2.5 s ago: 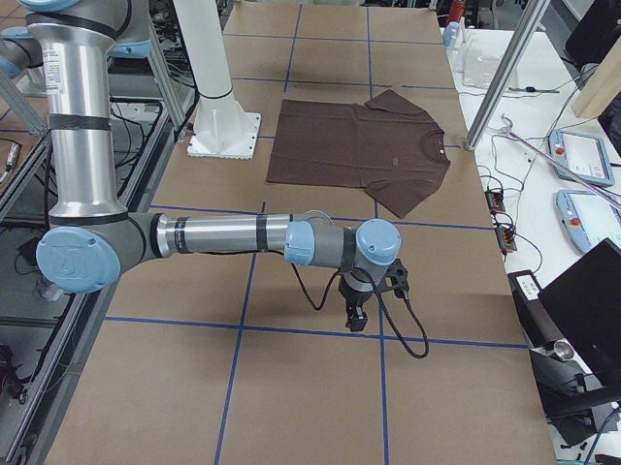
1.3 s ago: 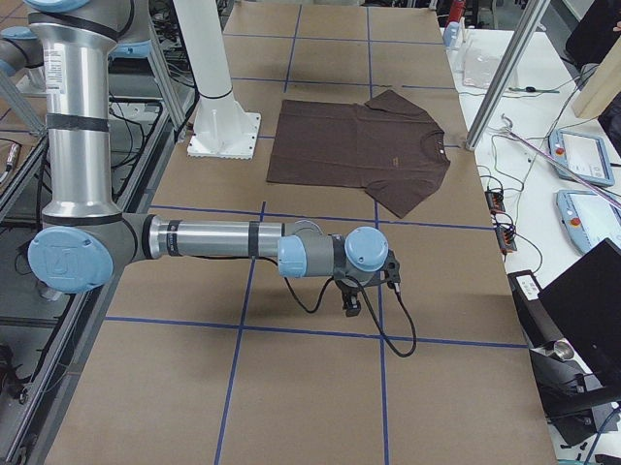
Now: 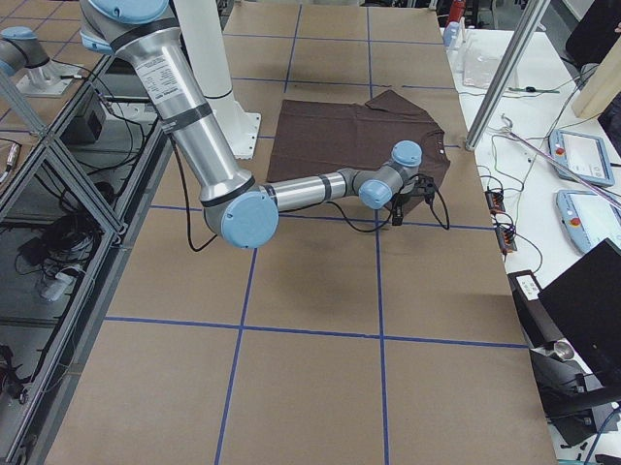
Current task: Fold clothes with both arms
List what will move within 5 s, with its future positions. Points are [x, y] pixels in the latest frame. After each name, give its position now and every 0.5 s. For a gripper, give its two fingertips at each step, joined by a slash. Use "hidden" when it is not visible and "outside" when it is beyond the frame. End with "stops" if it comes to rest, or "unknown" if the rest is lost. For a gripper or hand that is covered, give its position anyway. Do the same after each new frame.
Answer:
robot's left gripper: outside outside outside outside outside outside outside outside [363, 9]/[361, 12] [372, 54]/[374, 60] [383, 72]/[386, 80]
robot's right gripper: [394, 206]/[394, 225] [400, 206]/[399, 223] [401, 208]/[400, 220] [401, 213]/[401, 214] [402, 197]/[402, 198] [401, 168]/[401, 168] [404, 164]/[404, 164] [411, 152]/[408, 167] [406, 156]/[401, 177] [394, 162]/[390, 184] [391, 163]/[387, 186]

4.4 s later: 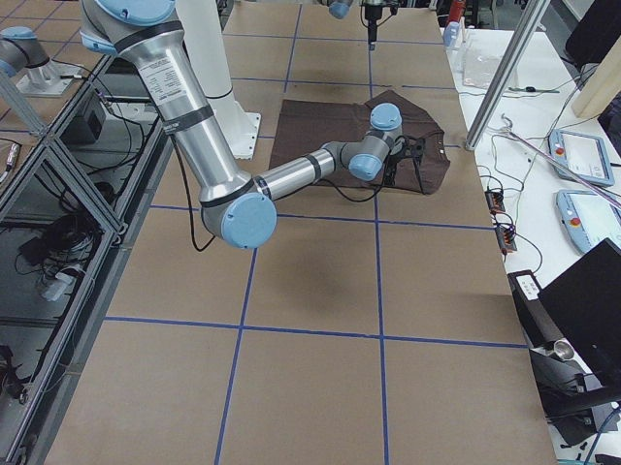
robot's left gripper: [368, 44]/[370, 50] [380, 68]/[383, 76] [384, 80]/[386, 89] [384, 86]/[386, 94] [386, 88]/[387, 94] [388, 92]/[388, 92] [391, 92]/[391, 92] [392, 100]/[392, 100] [396, 110]/[396, 110] [394, 113]/[394, 113] [391, 111]/[394, 117]

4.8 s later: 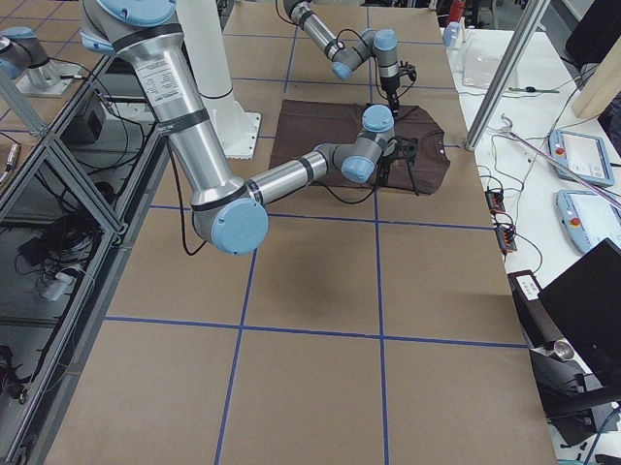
robot's left gripper: [393, 113]/[394, 117] [382, 109]/[385, 115] [360, 103]/[362, 107] [357, 101]/[359, 106] [357, 101]/[359, 106] [356, 101]/[359, 106] [356, 101]/[359, 106] [355, 97]/[357, 103] [319, 90]/[322, 96] [291, 93]/[295, 99] [282, 97]/[285, 105]
robot's right gripper: [389, 161]/[385, 183] [371, 143]/[364, 165] [325, 148]/[315, 166] [291, 160]/[278, 175] [279, 167]/[267, 180] [276, 172]/[265, 184] [272, 178]/[268, 183] [270, 174]/[270, 175] [271, 168]/[270, 168] stops

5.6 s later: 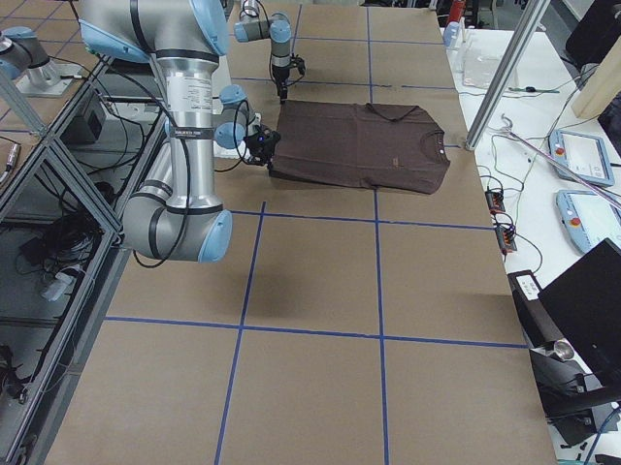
dark brown T-shirt: [359, 146] [359, 146] [359, 146] [359, 146] [351, 144] [342, 141] [341, 140] [355, 142] [364, 143] [371, 144] [376, 144]
robot's left gripper: [279, 97]/[282, 105] [280, 98]/[282, 105] [281, 99]/[283, 105] [281, 100]/[283, 105] [282, 102]/[282, 102] [271, 88]/[272, 88] [267, 79]/[267, 79] [315, 83]/[316, 84] [359, 87]/[359, 87] [387, 91]/[388, 91] [392, 96]/[392, 96]
robot's right gripper: [271, 168]/[270, 168] [270, 168]/[270, 169] [270, 169]/[270, 170] [270, 169]/[270, 170] [270, 169]/[270, 169] [259, 161]/[259, 162] [261, 151]/[260, 152] [311, 149]/[310, 149] [359, 160]/[359, 160] [395, 172]/[395, 172] [404, 176]/[404, 176]

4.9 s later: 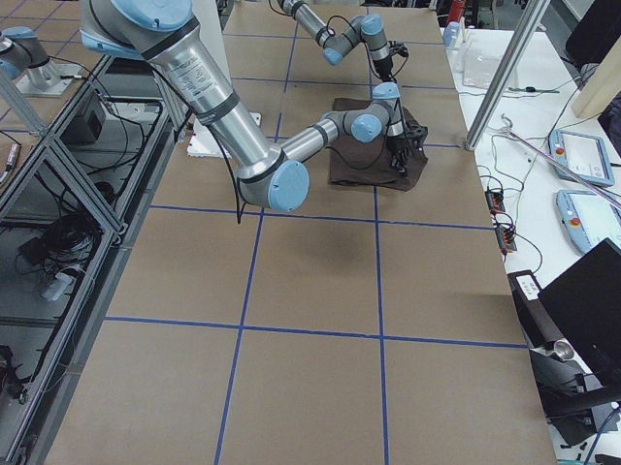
robot's left gripper: [391, 95]/[391, 95] [392, 97]/[392, 98] [390, 92]/[394, 95] [390, 89]/[393, 92] [385, 92]/[389, 95] [381, 95]/[385, 98] stops
robot's right gripper: [404, 175]/[404, 176] [404, 174]/[403, 175] [402, 169]/[399, 177] [365, 167]/[360, 178] [345, 170]/[337, 181] [337, 173]/[328, 184] [335, 178]/[326, 187] [332, 182]/[329, 186] [331, 182]/[331, 182] [331, 180]/[331, 180] [325, 174]/[325, 174]

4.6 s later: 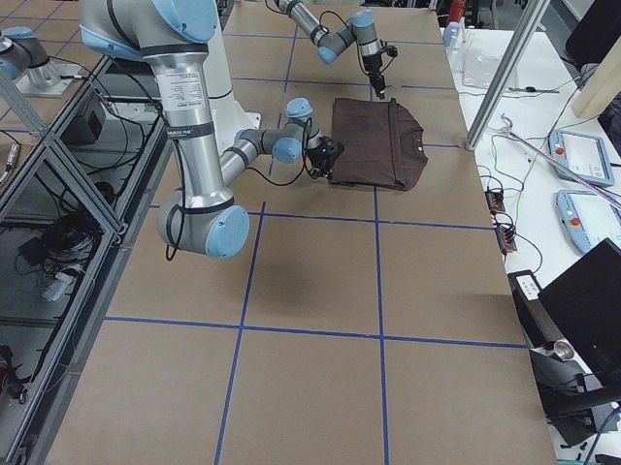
dark brown T-shirt: [376, 144] [376, 144] [376, 144] [376, 144] [376, 144] [376, 144] [371, 146] [358, 150] [345, 155] [330, 159] [313, 162]
robot's right gripper: [330, 179]/[330, 179] [324, 174]/[324, 174] [329, 168]/[321, 177] [331, 172]/[323, 181] [339, 174]/[331, 183] [340, 178]/[331, 187] [338, 179]/[330, 186] [332, 181]/[331, 181] [314, 169]/[314, 169] [262, 160]/[261, 161] [226, 162]/[222, 166]

